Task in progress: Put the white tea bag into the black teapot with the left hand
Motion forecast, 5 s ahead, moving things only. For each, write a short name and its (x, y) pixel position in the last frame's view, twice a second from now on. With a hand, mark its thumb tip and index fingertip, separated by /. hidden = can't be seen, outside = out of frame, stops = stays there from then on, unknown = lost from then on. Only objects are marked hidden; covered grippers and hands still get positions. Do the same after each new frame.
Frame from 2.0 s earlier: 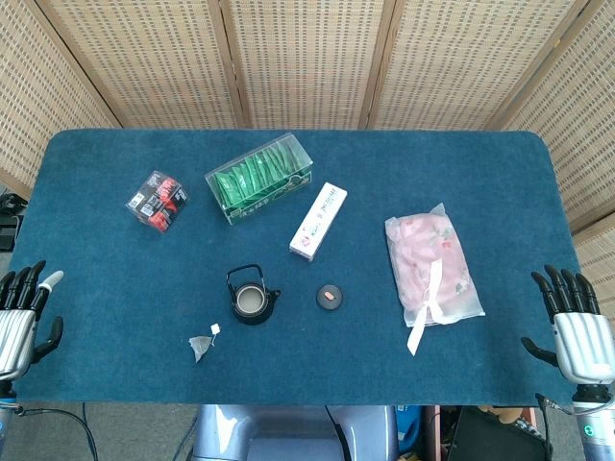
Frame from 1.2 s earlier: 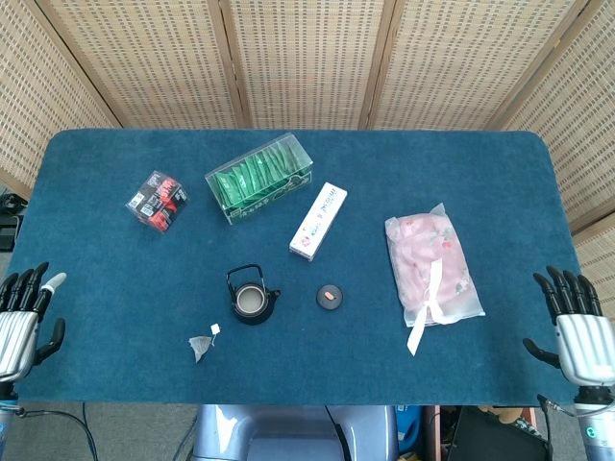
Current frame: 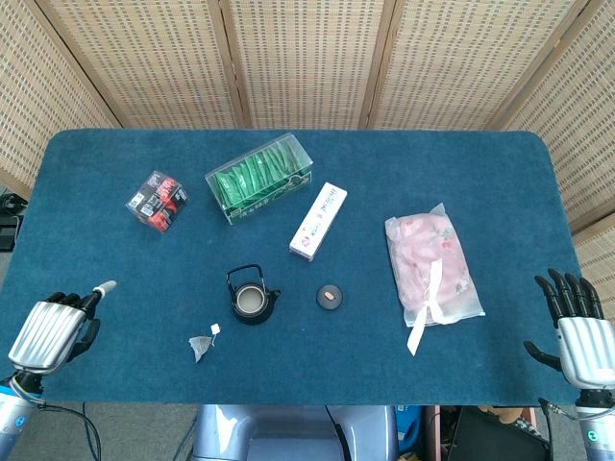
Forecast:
left robot hand: (97, 321)/(114, 283) (148, 324)/(168, 301) (168, 352)/(196, 314) (181, 353)/(203, 329) (192, 346)/(211, 332) (195, 340)/(211, 329) (194, 334)/(209, 325) (202, 338)/(215, 332) (195, 330)/(207, 326) (169, 316)/(180, 308) (157, 303)/(170, 290)
right robot hand: (526, 343)/(536, 278) (530, 346)/(542, 280) (531, 348)/(545, 282) (533, 350)/(547, 284) (535, 352)/(549, 286) (536, 354)/(551, 288) (536, 354)/(552, 289) stops

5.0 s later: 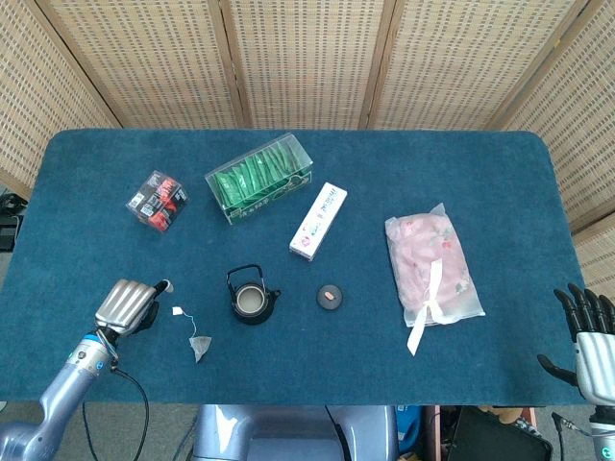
left robot hand: (157, 303)/(170, 290) (158, 306)/(164, 293) (163, 321)/(170, 295) (170, 322)/(176, 300) (176, 318)/(179, 304) (177, 314)/(179, 305) (178, 313)/(179, 307) (178, 314)/(179, 309) (180, 314)/(180, 310) (183, 312)/(184, 308) (196, 304)/(196, 299)
right robot hand: (539, 356)/(555, 291) (539, 357)/(556, 291) (541, 359)/(559, 293) (543, 360)/(562, 294) (546, 361)/(565, 295) stops

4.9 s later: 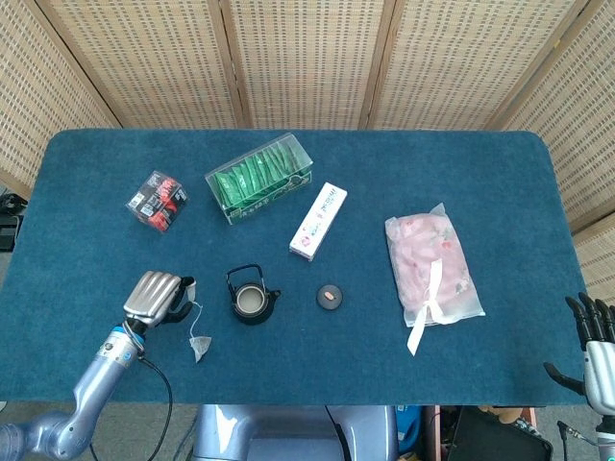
white tea bag: (199, 344) (208, 323) (253, 309) (270, 309) (251, 321) (247, 303) (248, 295) (248, 299) stops
left robot hand: (190, 304)/(191, 300) (217, 303)/(217, 298) (232, 298)/(234, 292) (239, 293)/(241, 287) (233, 284)/(235, 279) (228, 275)/(231, 270) (227, 284)/(229, 280) (219, 306)/(221, 301) (209, 324)/(211, 319) (206, 337)/(212, 328) (204, 340)/(225, 318)

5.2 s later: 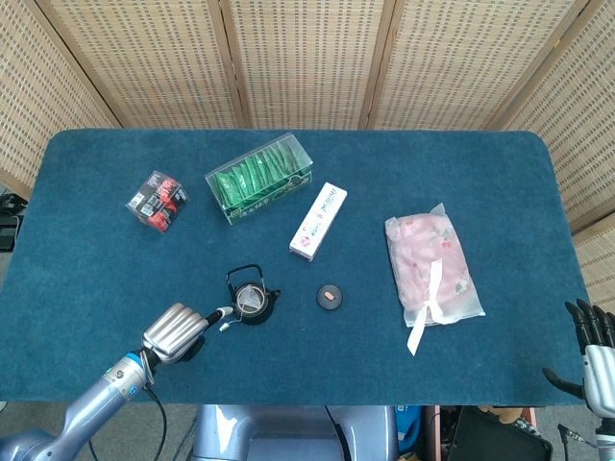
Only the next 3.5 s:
left robot hand: (204, 339)/(232, 310) (213, 331)/(241, 303) (227, 328)/(246, 307) (228, 328)/(246, 307) (231, 323)/(250, 300) (219, 320)/(239, 296) (182, 297)/(200, 263) (117, 320)/(112, 265)
right robot hand: (544, 370)/(566, 303) (544, 371)/(566, 304) (547, 373)/(570, 306) (548, 373)/(571, 306) (548, 374)/(571, 307) (548, 373)/(572, 306) (543, 368)/(564, 301) (525, 362)/(537, 295)

